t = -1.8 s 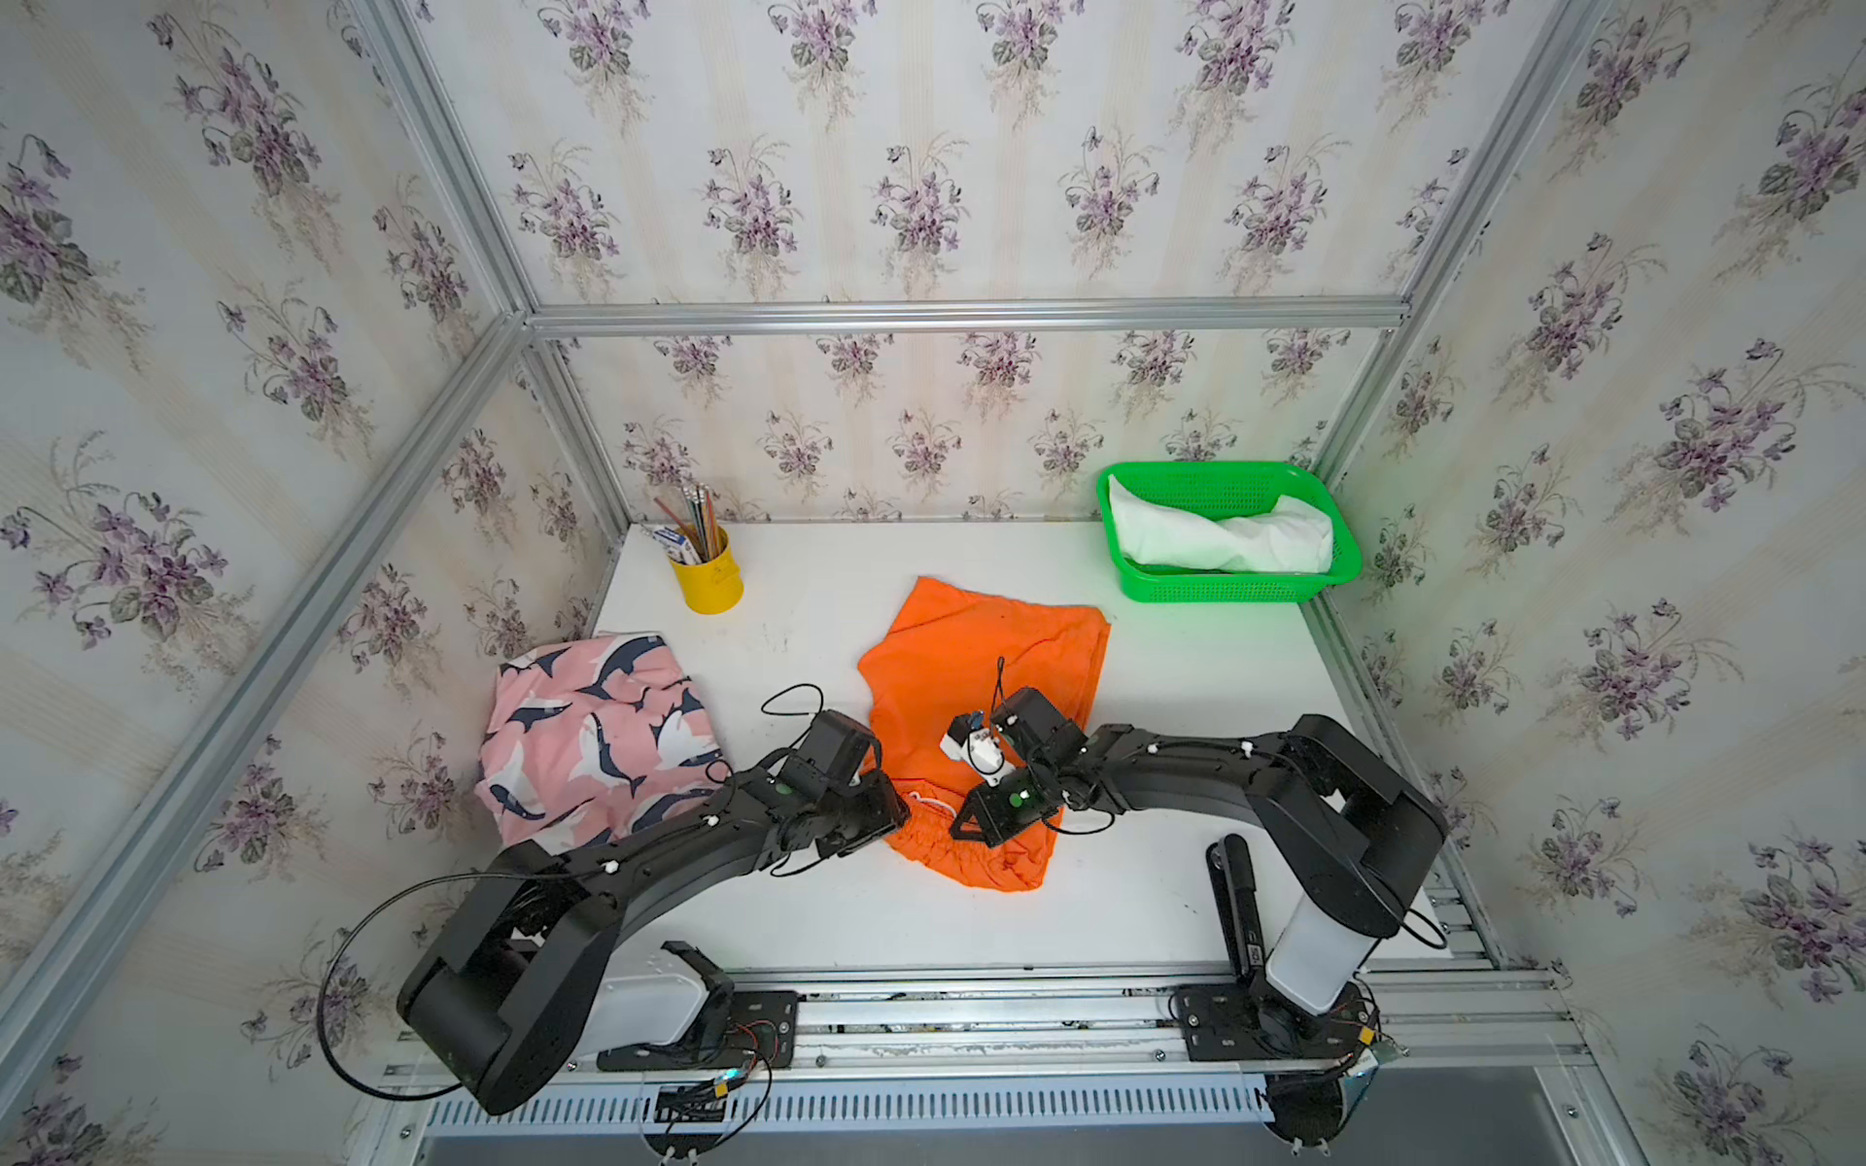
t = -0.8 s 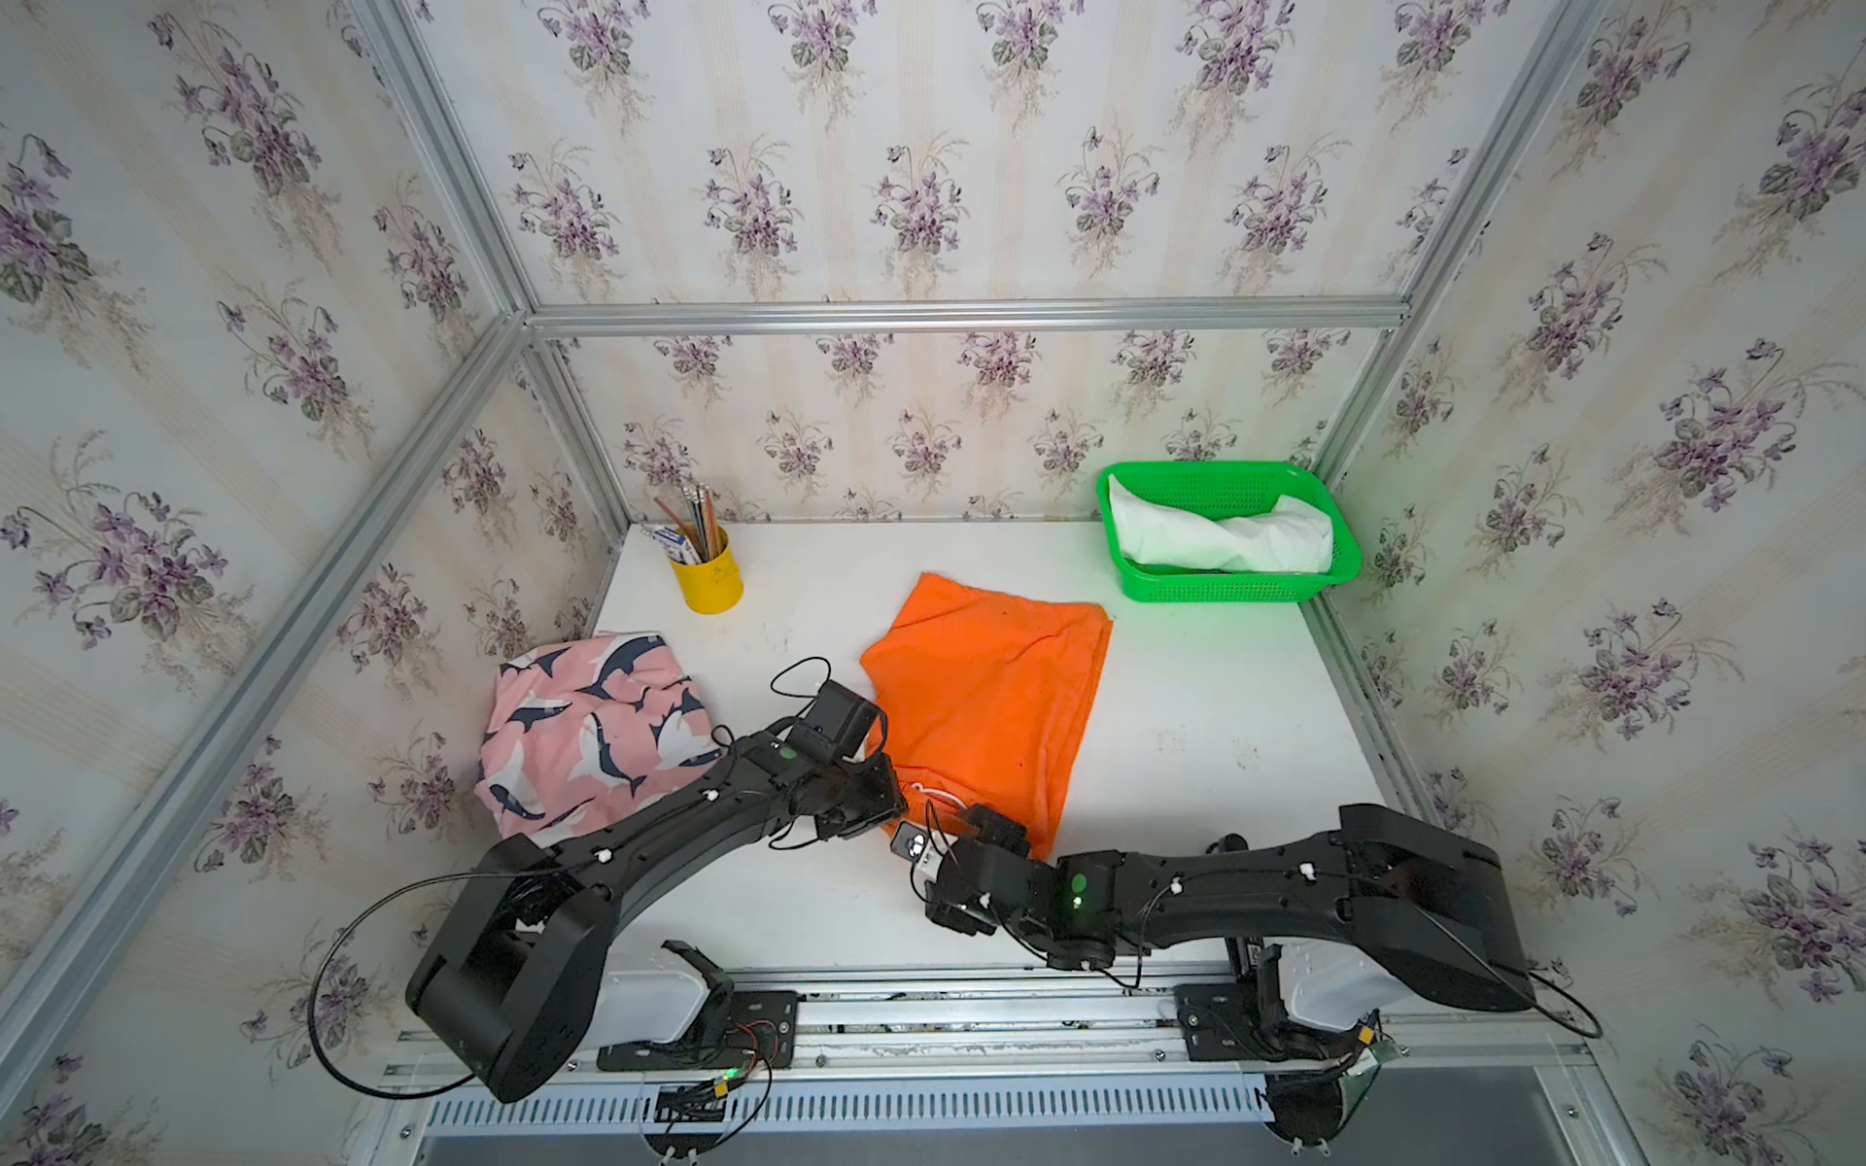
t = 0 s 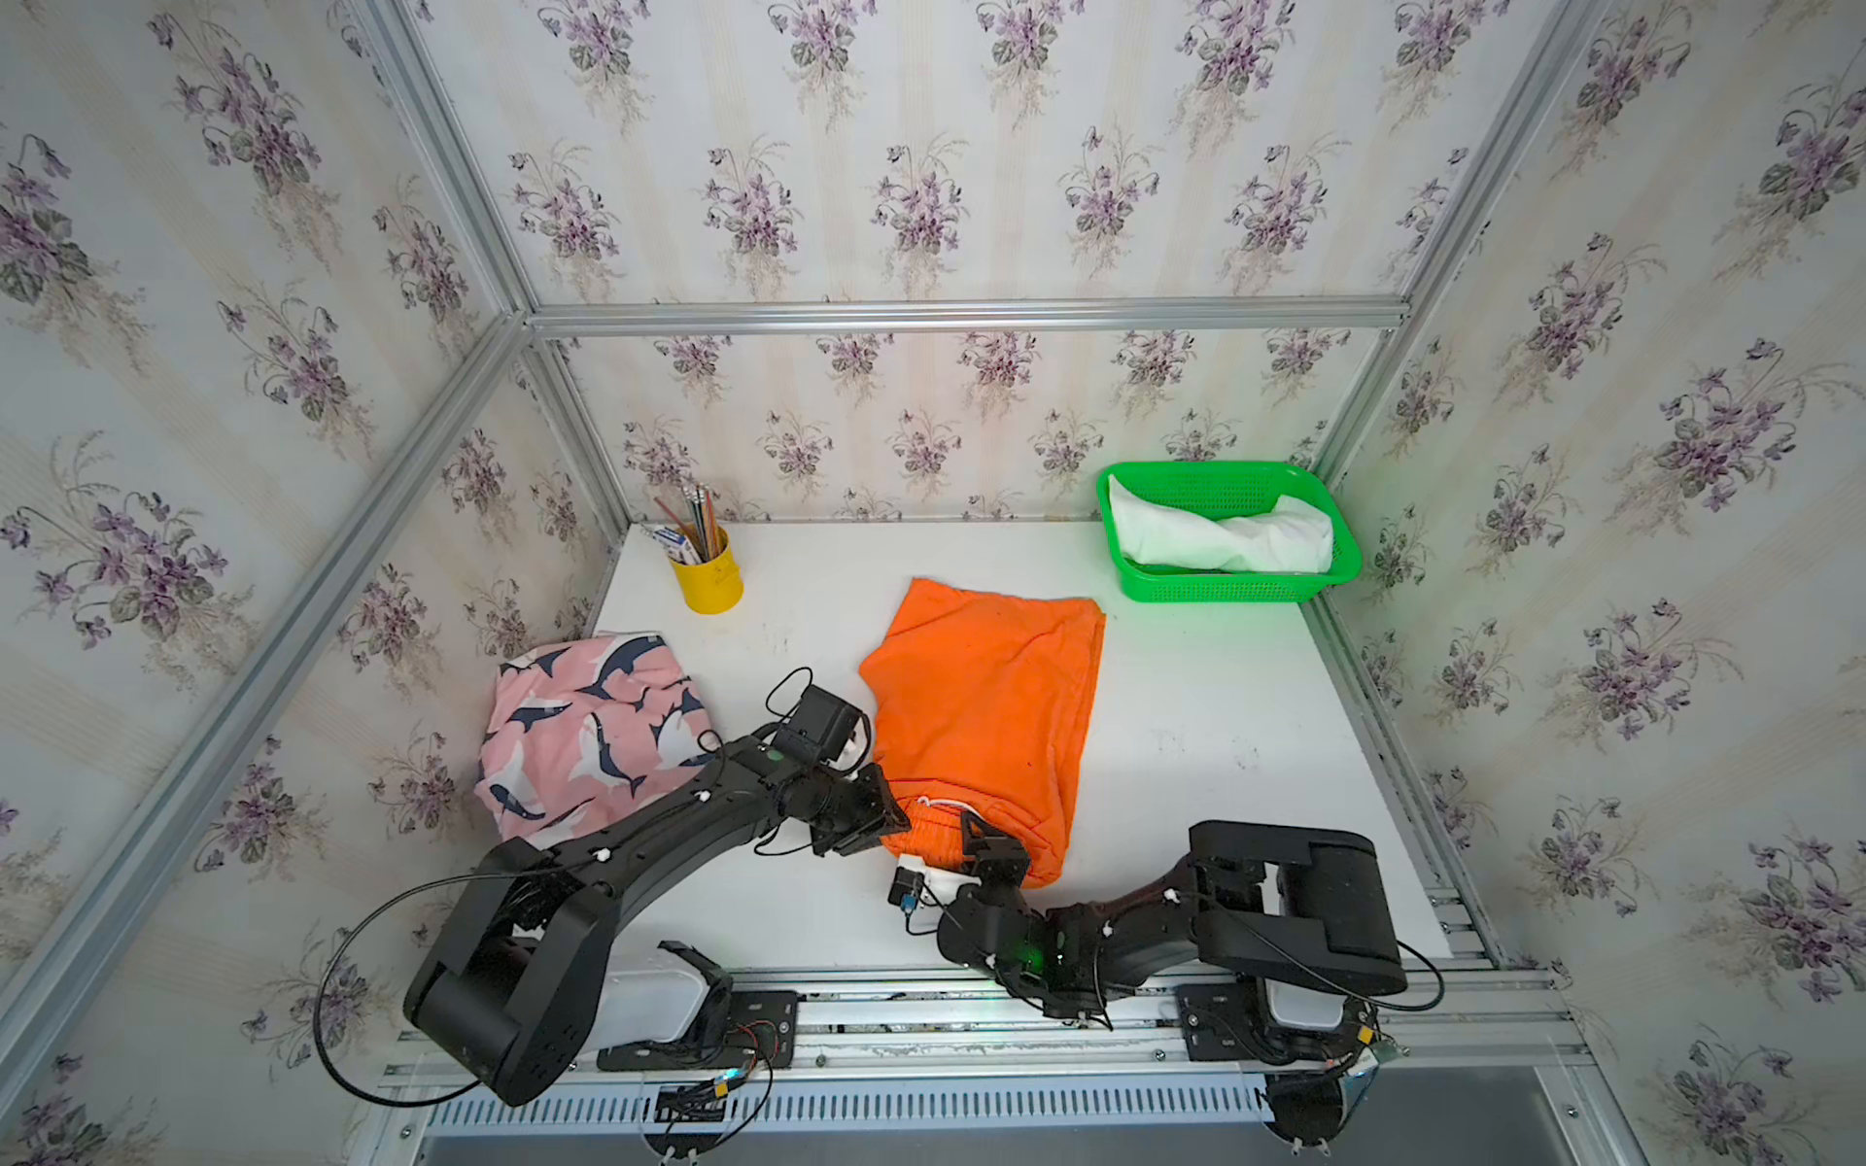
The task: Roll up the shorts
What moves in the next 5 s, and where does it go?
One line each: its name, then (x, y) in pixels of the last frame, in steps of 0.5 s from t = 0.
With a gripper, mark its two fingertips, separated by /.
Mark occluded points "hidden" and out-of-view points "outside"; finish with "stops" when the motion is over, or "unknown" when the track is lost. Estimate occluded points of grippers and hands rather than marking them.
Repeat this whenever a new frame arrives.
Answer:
robot's left gripper: (890, 836)/(908, 825) (855, 821)/(893, 804) (800, 812)/(848, 798) (831, 818)/(882, 810) (867, 818)/(895, 816) (875, 815)/(898, 816) (876, 808)/(899, 809) (820, 789)/(847, 788) (805, 819)/(853, 809) (859, 863)/(909, 839) (893, 835)/(942, 806)
robot's right gripper: (955, 846)/(968, 812) (944, 851)/(947, 840) (917, 870)/(920, 861) (907, 855)/(911, 852) (910, 853)/(918, 849) (931, 836)/(945, 828) (950, 817)/(956, 815) (968, 827)/(972, 827) stops

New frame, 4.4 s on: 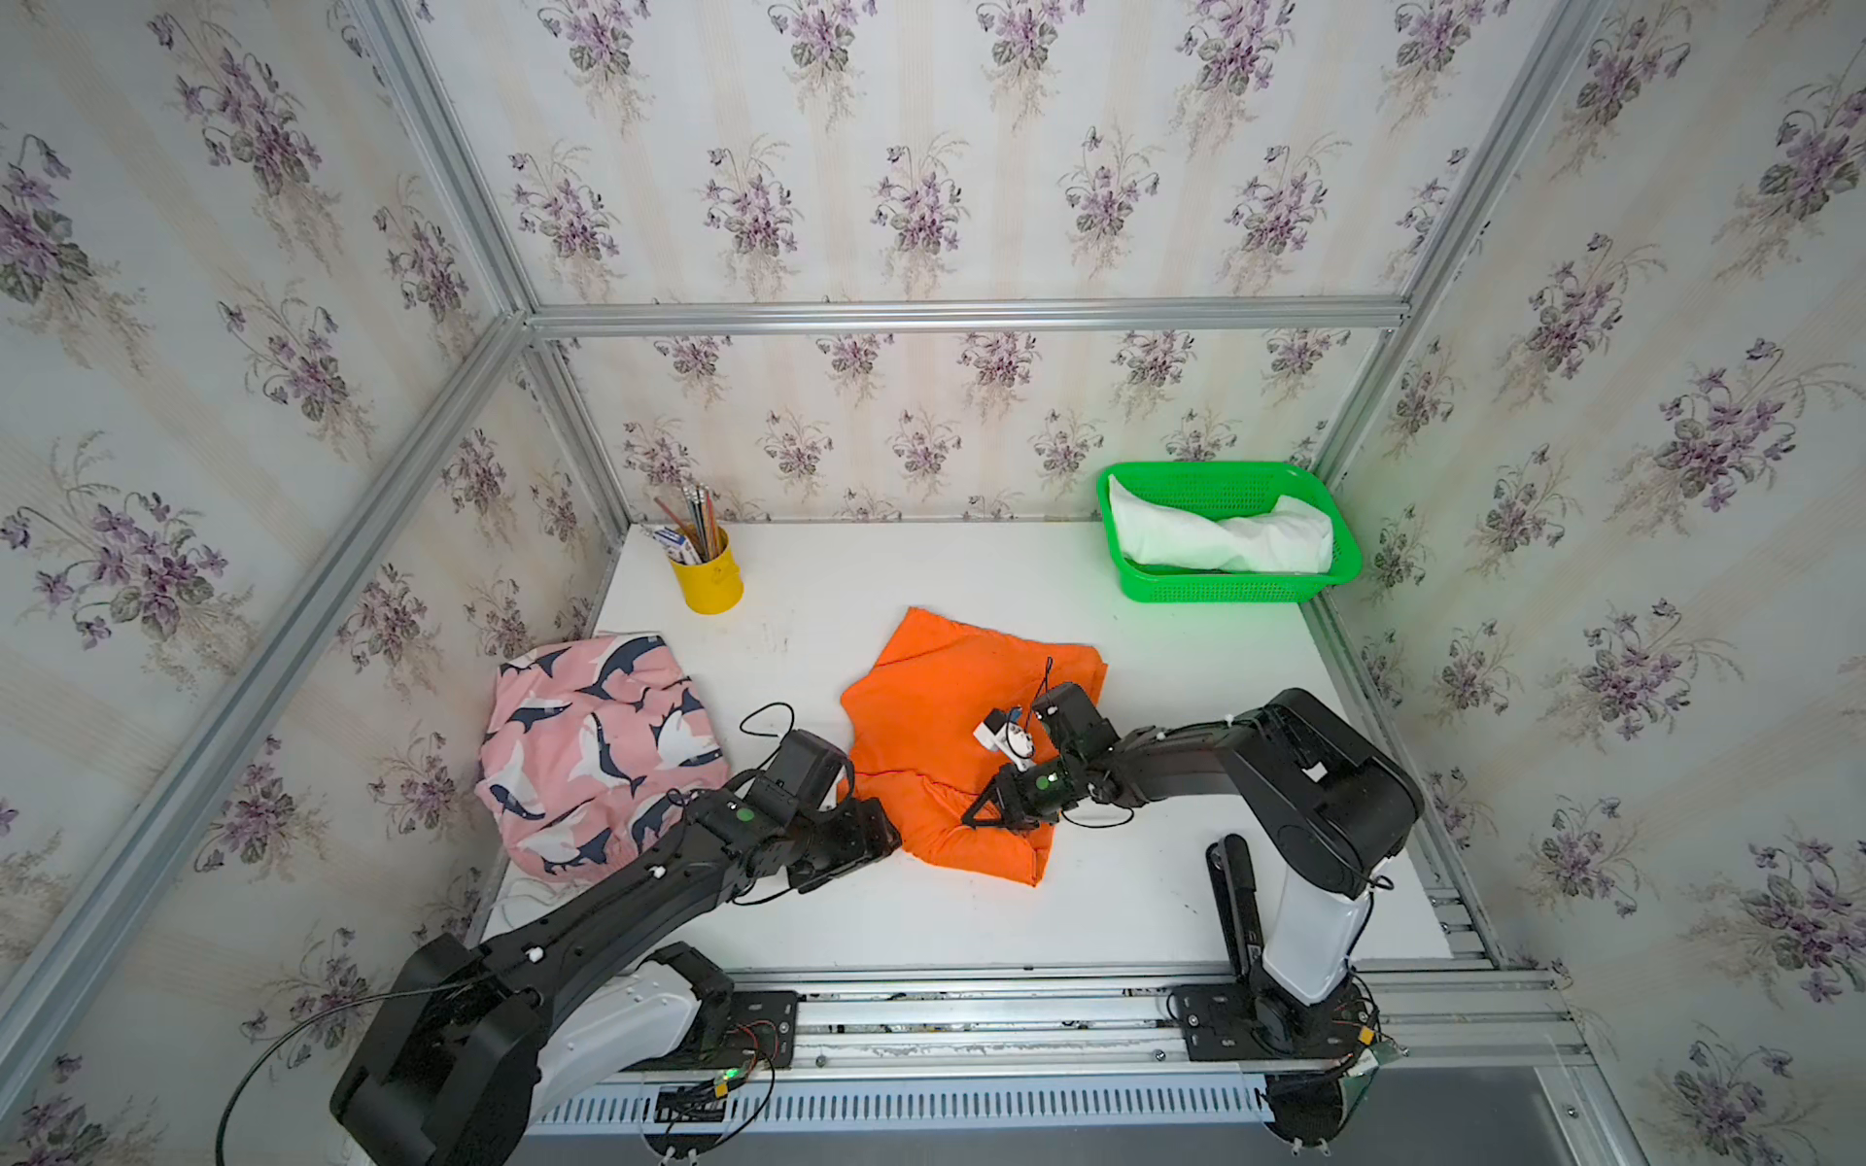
orange shorts: (971, 735) (976, 732) (981, 730) (983, 730) (983, 731) (980, 732) (974, 732) (968, 732) (960, 735) (946, 765) (942, 775)
robot's left gripper: (851, 864)/(900, 841) (888, 844)/(941, 813) (886, 823)/(908, 813) (883, 819)/(901, 812) (867, 821)/(903, 808) (861, 799)/(891, 789) (864, 796)/(877, 791) (865, 806)/(879, 801) (870, 823)/(885, 817) (812, 804)/(860, 789) (796, 801)/(849, 790)
robot's right gripper: (966, 822)/(970, 823) (966, 821)/(970, 822) (969, 814)/(974, 815) (984, 784)/(1008, 775) (974, 854)/(979, 851) (972, 846)/(976, 844) (961, 833)/(987, 810) (898, 881)/(933, 806) (923, 831)/(933, 805) (900, 870)/(905, 859) (910, 847)/(915, 844)

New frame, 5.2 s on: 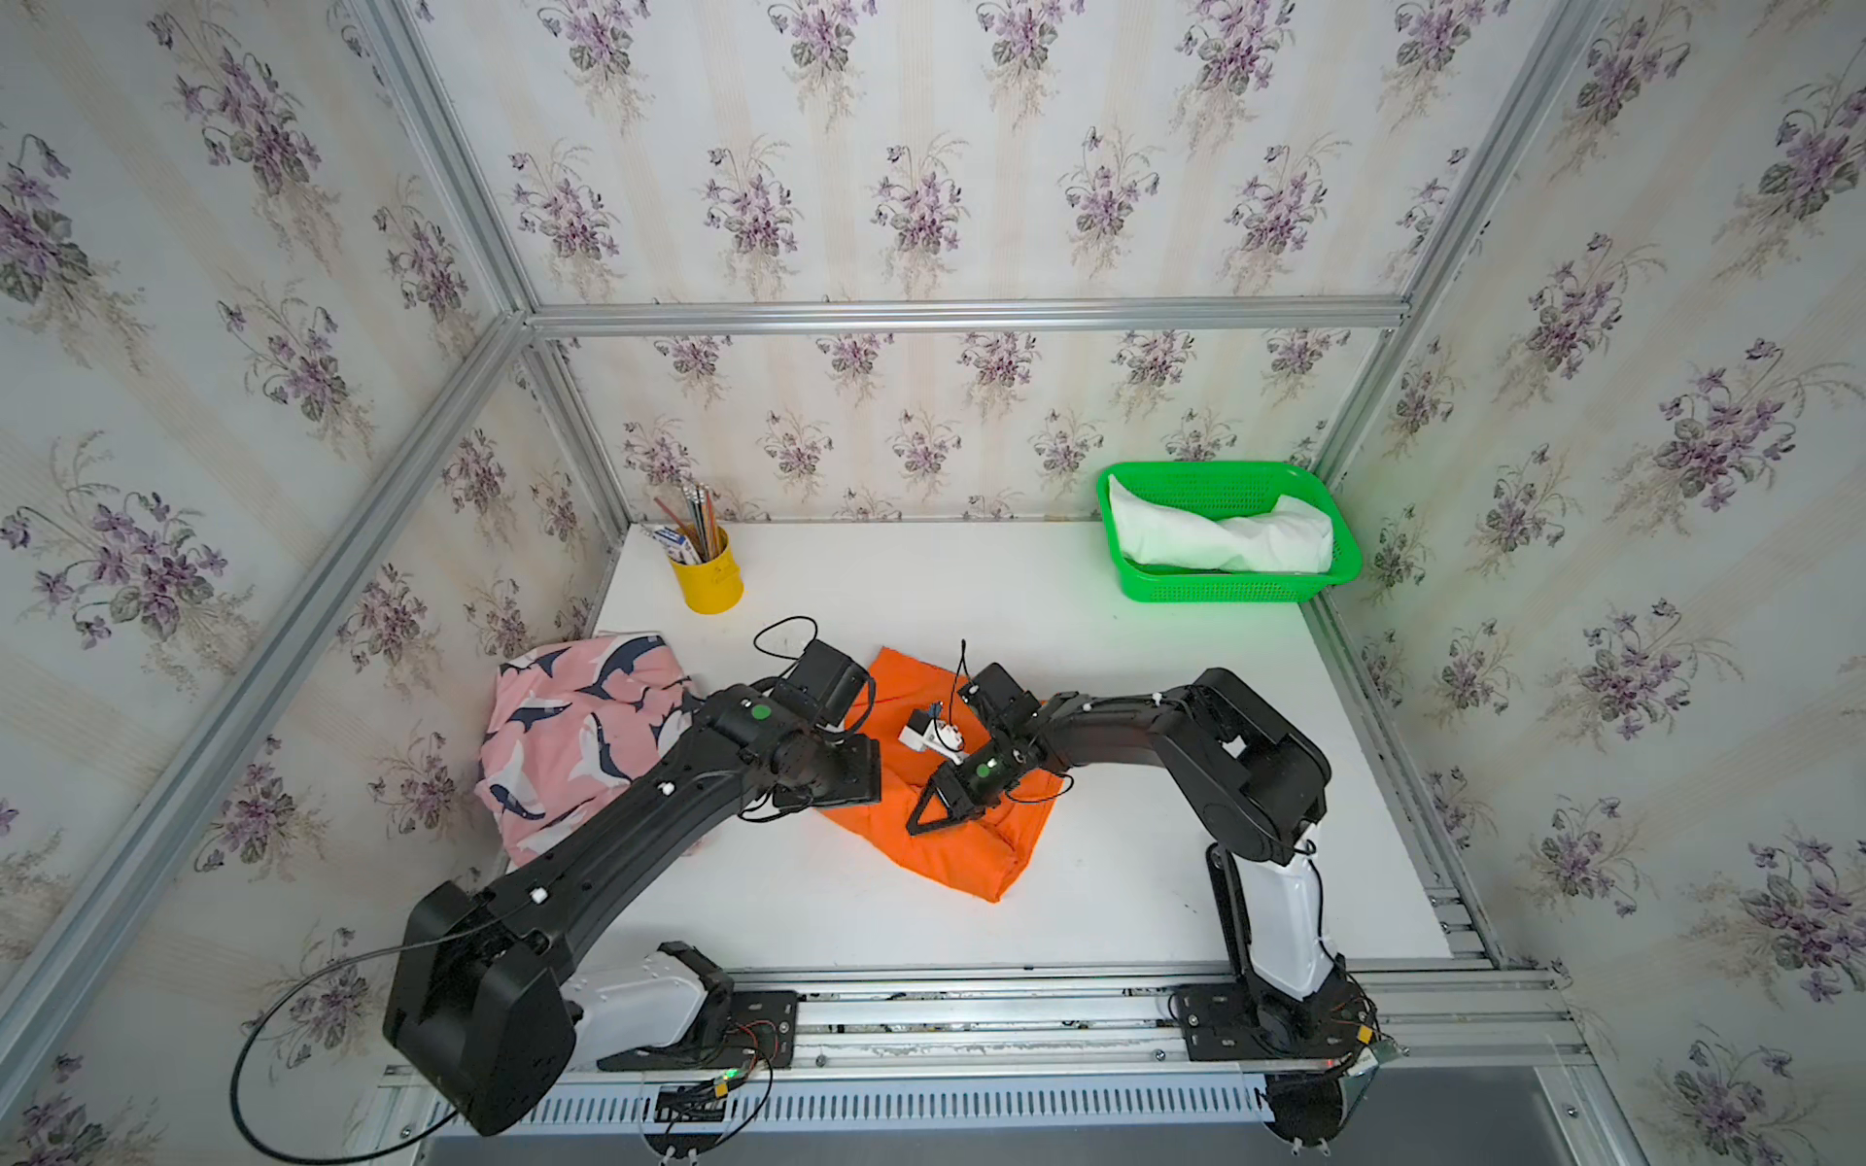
robot's left gripper: (829, 793)/(881, 786) (863, 794)/(895, 793) (865, 805)/(892, 804) (872, 818)/(900, 818) (873, 834)/(903, 832) (875, 833)/(907, 831) (845, 794)/(888, 793) (871, 831)/(912, 832) stops
robot's right gripper: (910, 831)/(916, 830) (915, 821)/(927, 818) (951, 831)/(973, 825) (976, 830)/(982, 829) (1002, 784)/(1028, 774) (954, 819)/(968, 812) (956, 835)/(966, 830) (958, 831)/(968, 828) (959, 829)/(969, 827) (962, 817)/(980, 813) (946, 818)/(960, 811)

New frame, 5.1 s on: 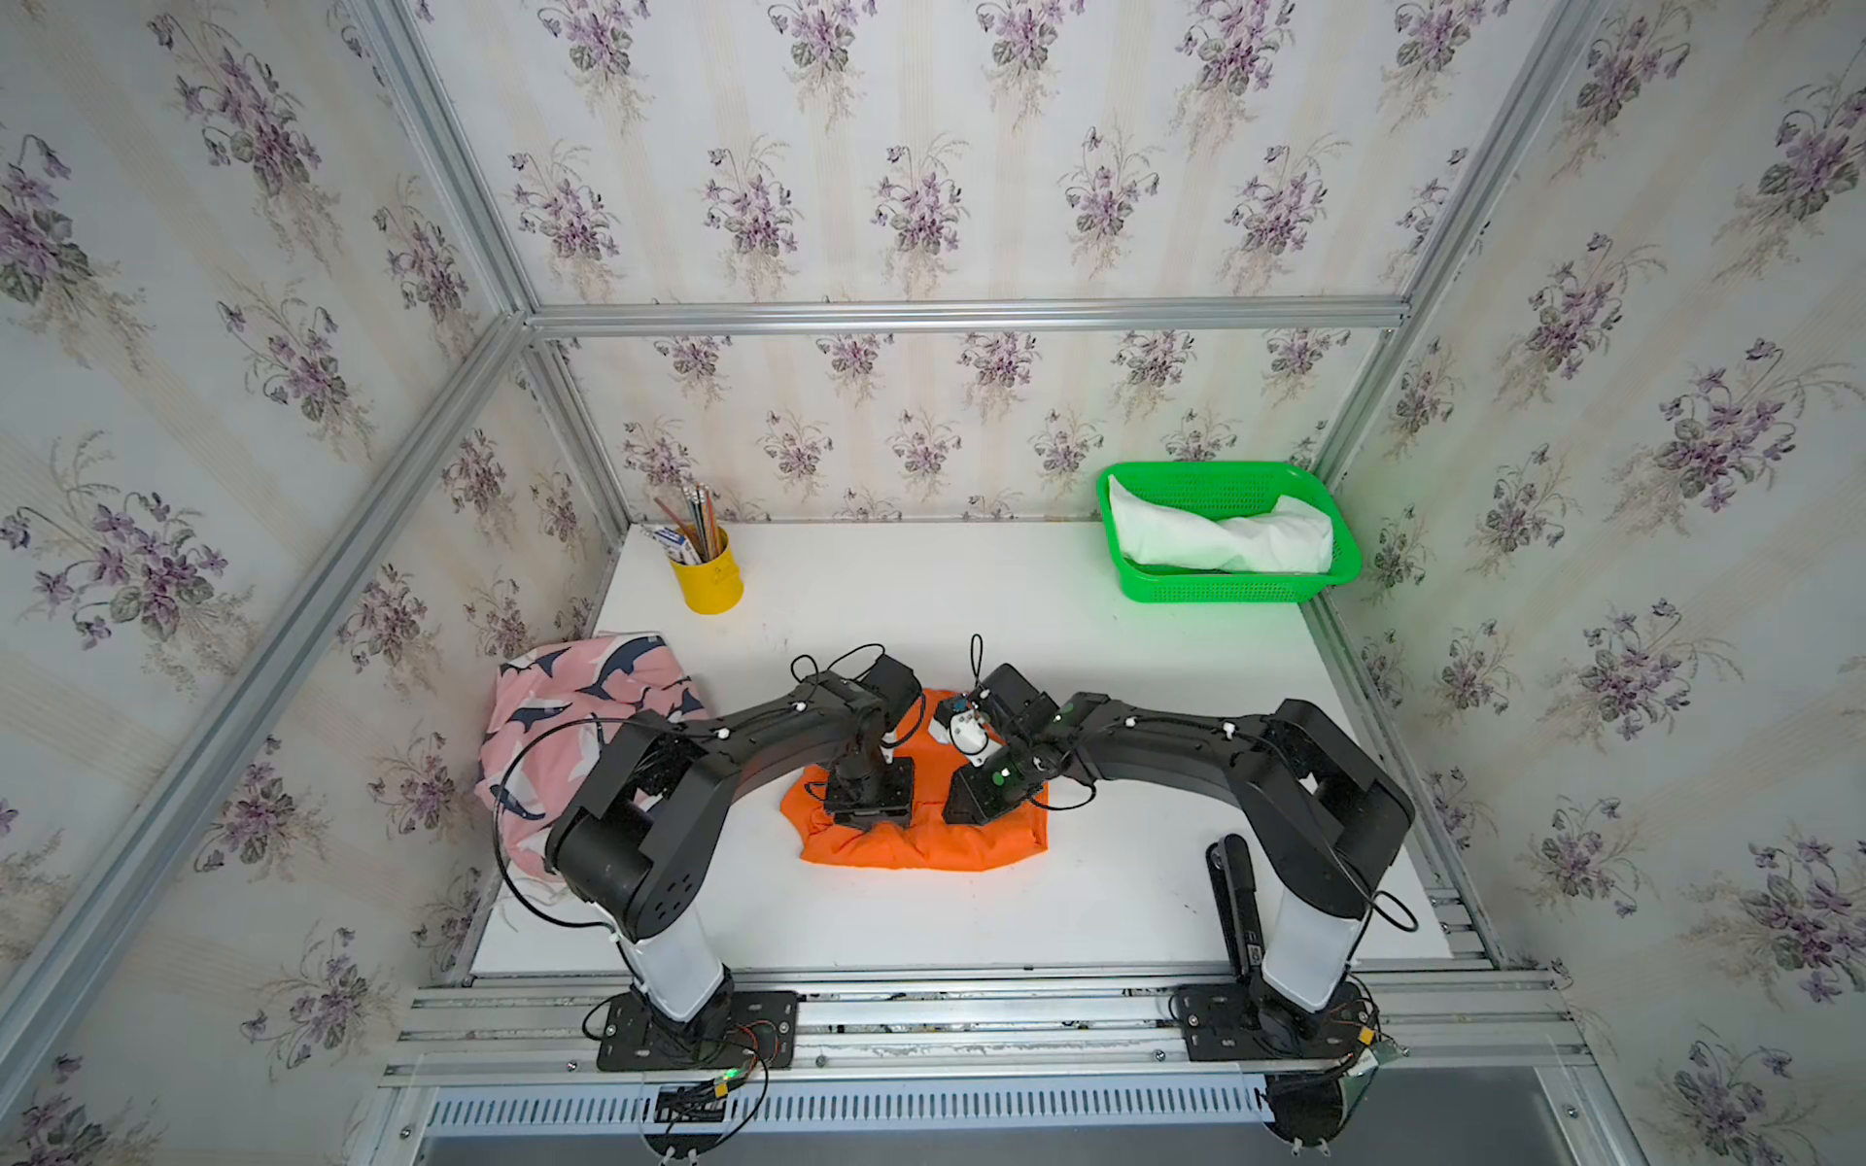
robot's left gripper: (872, 826)/(906, 824) (817, 795)/(871, 790) (846, 870)/(894, 822) (869, 835)/(883, 817) (863, 833)/(881, 814) (854, 840)/(880, 813) (818, 832)/(868, 797) (861, 775)/(907, 761) (863, 769)/(900, 763) (852, 759)/(889, 753) (807, 753)/(848, 742)
robot's right gripper: (945, 818)/(957, 812) (946, 821)/(954, 818) (949, 824)/(957, 822) (961, 822)/(978, 815) (911, 873)/(945, 800) (918, 847)/(920, 842) (909, 826)/(913, 822) (927, 799)/(935, 799) (970, 762)/(992, 755) (961, 821)/(972, 817) (969, 818)/(979, 815)

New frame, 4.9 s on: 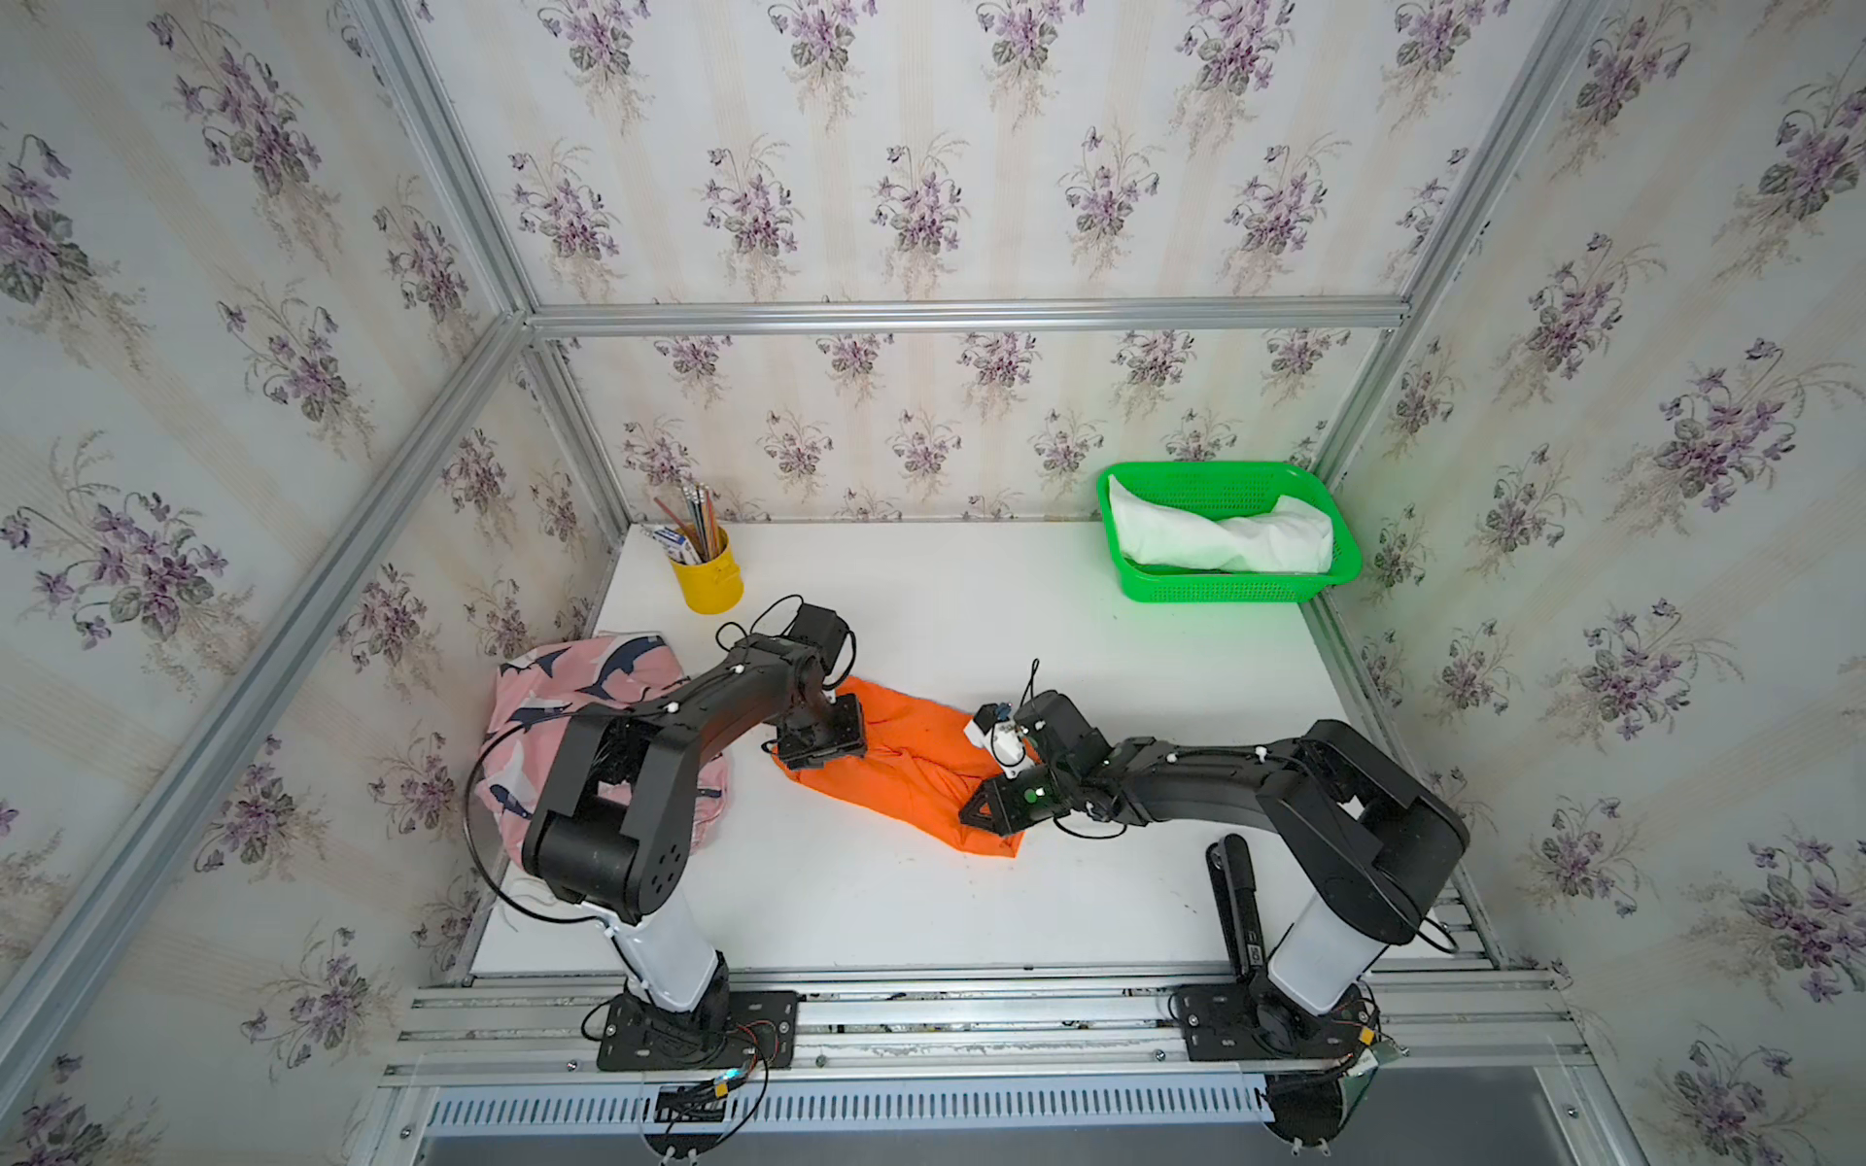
orange shorts: (907, 764) (910, 764) (913, 764) (922, 759) (938, 774) (927, 790) (933, 787) (907, 831) (904, 845) stops
robot's left gripper: (822, 760)/(859, 751) (789, 750)/(835, 735) (797, 809)/(850, 781) (831, 808)/(881, 771) (845, 768)/(866, 751) (835, 781)/(854, 767) (839, 798)/(862, 780) (792, 797)/(842, 767) (754, 789)/(811, 759) stops
robot's right gripper: (965, 820)/(975, 816) (934, 794)/(958, 775) (911, 780)/(920, 768) (914, 782)/(921, 776) (917, 796)/(925, 789) (888, 837)/(921, 783) (892, 831)/(901, 810) (880, 866)/(887, 853) (871, 874)/(880, 864) stops

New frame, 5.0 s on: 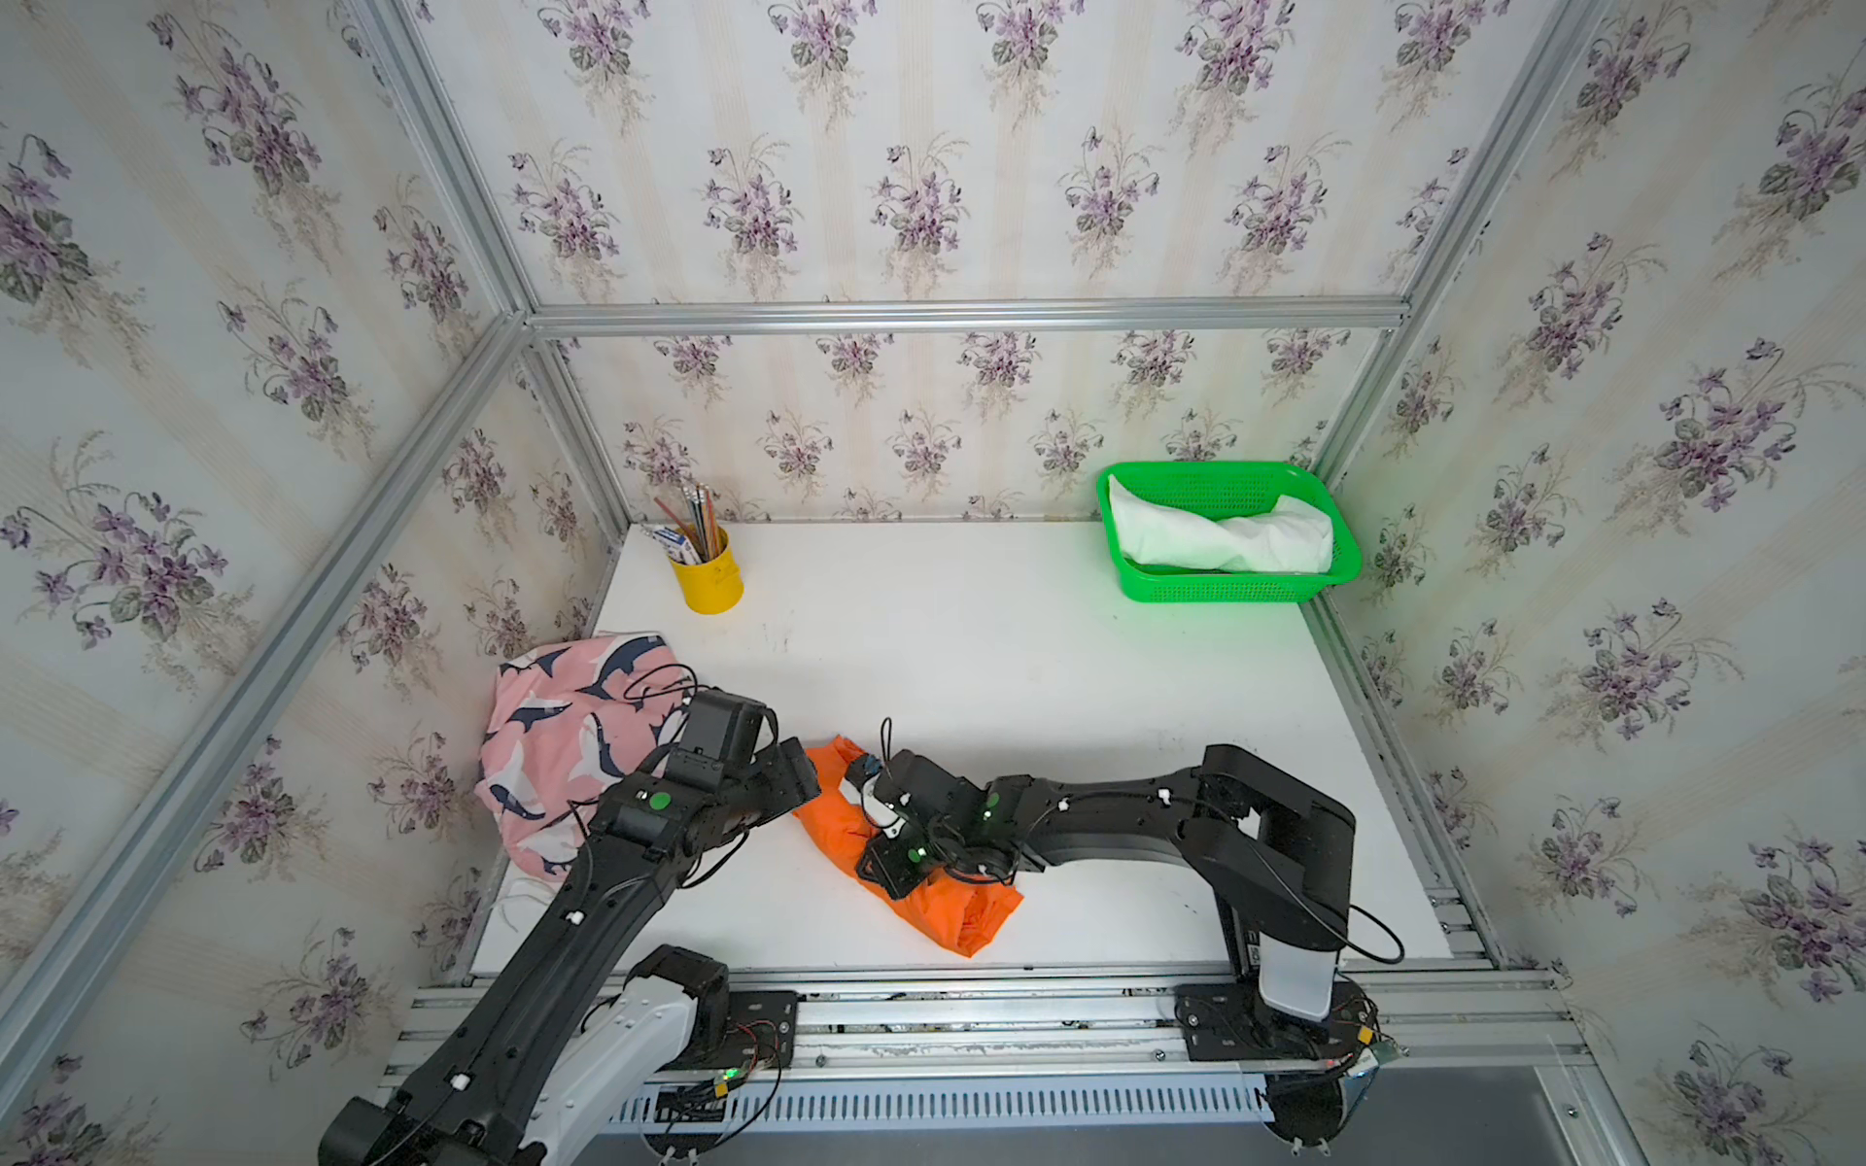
orange shorts: (904, 845) (901, 845) (903, 842) (912, 836) (921, 830) (933, 826) (948, 823) (953, 824) (965, 820) (970, 821) (982, 827)
robot's left gripper: (755, 800)/(813, 769) (760, 806)/(818, 776) (769, 807)/(826, 777) (776, 814)/(833, 785) (829, 813)/(887, 794) (866, 785)/(894, 779) (889, 784)/(908, 781) (886, 763)/(920, 757) (832, 728)/(885, 715) (903, 830)/(964, 804) (940, 803)/(993, 780)
robot's right gripper: (860, 875)/(869, 868) (855, 876)/(864, 870) (858, 872)/(867, 867) (860, 869)/(868, 864) (880, 845)/(887, 843) (906, 836)/(912, 837) (971, 829)/(990, 830) (1011, 869)/(1015, 869) (1016, 869)/(1024, 869) (1020, 872)/(1030, 873) (1026, 848)/(1062, 846)

